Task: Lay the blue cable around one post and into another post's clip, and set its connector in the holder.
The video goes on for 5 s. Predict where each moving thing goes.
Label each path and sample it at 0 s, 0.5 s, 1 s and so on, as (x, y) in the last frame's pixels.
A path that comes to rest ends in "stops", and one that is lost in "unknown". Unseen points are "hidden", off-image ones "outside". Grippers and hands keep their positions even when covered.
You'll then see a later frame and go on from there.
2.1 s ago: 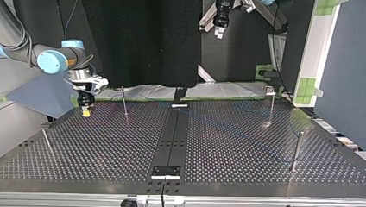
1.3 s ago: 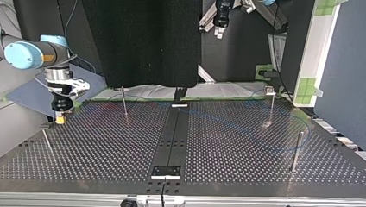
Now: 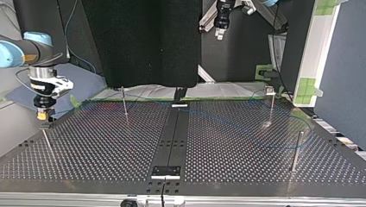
blue cable: (220, 120) (220, 119) (220, 119) (220, 118) (220, 118) (220, 117) (220, 117) (220, 114) (220, 109) stops
dark cable connector: (46, 114) (44, 116) (43, 118) (43, 119) (43, 120) (45, 121) stops
robot's right gripper: (46, 113) (44, 114) (44, 115) (43, 118) (45, 118) (48, 119) (48, 120) (47, 122) stops

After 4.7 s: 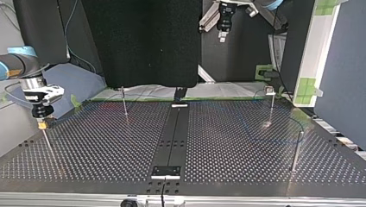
robot's right gripper: (46, 123) (45, 123) (45, 123) (46, 123) (47, 123) (47, 124) (49, 124) (50, 124) (53, 124) (56, 123) (60, 122)

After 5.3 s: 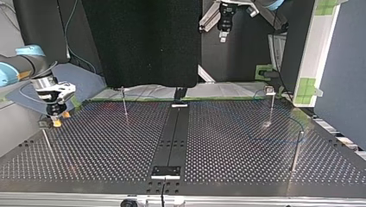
robot's left gripper: (222, 38) (222, 39) (222, 38) (221, 45) (218, 54) (220, 56) (221, 57) (223, 58) stops
robot's right gripper: (61, 119) (65, 117) (72, 115) (87, 112) (100, 109) (116, 100) (134, 88) (148, 74) (146, 66) (148, 63) (152, 67)

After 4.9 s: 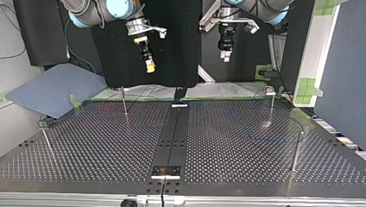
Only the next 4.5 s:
robot's right gripper: (150, 67) (159, 71) (162, 69) stops

